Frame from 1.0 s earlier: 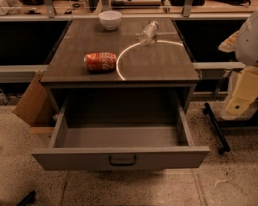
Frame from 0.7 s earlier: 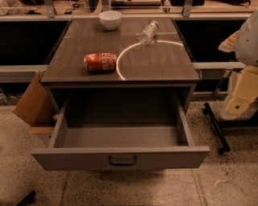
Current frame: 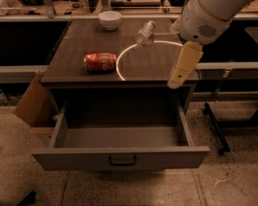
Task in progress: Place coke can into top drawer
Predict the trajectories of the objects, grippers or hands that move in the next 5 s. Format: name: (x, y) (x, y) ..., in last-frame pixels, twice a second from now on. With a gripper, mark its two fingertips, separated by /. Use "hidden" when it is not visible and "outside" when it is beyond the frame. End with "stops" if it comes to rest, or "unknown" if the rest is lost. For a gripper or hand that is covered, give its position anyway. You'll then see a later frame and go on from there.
red coke can: (100, 62) (100, 61) (100, 61) (100, 61) (100, 61) (100, 62) (100, 62) (100, 62) (98, 63) (105, 59) (114, 56)
robot gripper with yellow fingers: (173, 86)/(171, 29) (157, 81)/(153, 27) (145, 76)/(142, 26) (134, 73)/(134, 28) (124, 73)/(123, 32) (114, 73)/(112, 37) (106, 74)/(105, 43) (101, 74)/(100, 49) (98, 71)/(98, 56) (104, 68)/(104, 52) (111, 66)/(112, 49)

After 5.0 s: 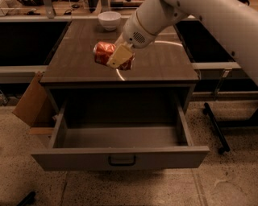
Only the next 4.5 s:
red coke can: (114, 56) (117, 69) (117, 75) (126, 94) (130, 108) (131, 115) (133, 116) (136, 117) (140, 118) (143, 123)
robot gripper with yellow fingers: (111, 66)/(112, 49) (114, 80)/(116, 62) (114, 86)/(116, 68) (122, 105)/(124, 87) (126, 118)/(128, 101) (127, 124)/(129, 108) (129, 125)/(132, 110) (132, 125)/(134, 111) (135, 124)/(138, 112) (136, 126)/(139, 115)

